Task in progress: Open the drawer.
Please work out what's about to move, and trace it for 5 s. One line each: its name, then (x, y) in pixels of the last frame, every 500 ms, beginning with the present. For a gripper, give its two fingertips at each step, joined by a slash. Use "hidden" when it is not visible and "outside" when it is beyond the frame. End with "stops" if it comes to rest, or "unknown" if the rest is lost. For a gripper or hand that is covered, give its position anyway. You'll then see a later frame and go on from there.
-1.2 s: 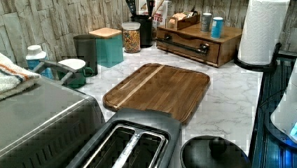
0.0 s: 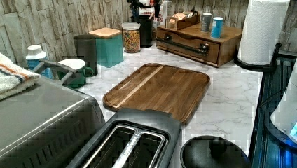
wooden drawer with black handle: (194, 44) (194, 44) (194, 44) (194, 44) (194, 44) (194, 44) (194, 44) (194, 44) (194, 44) (193, 44) (186, 48)
black robot gripper: (137, 22)/(157, 15) (155, 22)/(172, 16) (170, 23)/(186, 18) (171, 26)/(186, 20) (167, 28)/(181, 23) (164, 31)/(178, 26) (166, 42)/(180, 35) (168, 53)/(181, 44) (168, 56)/(181, 46) (166, 57)/(179, 48) (154, 62)/(169, 53)

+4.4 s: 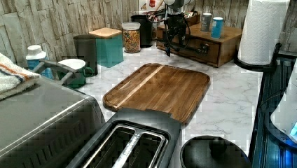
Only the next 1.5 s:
wooden drawer with black handle: (194, 44) (188, 48) (181, 52) (176, 55)
black robot gripper: (168, 56)/(181, 47) (157, 61)/(171, 52) (145, 66)/(160, 56) (135, 70)/(152, 60)

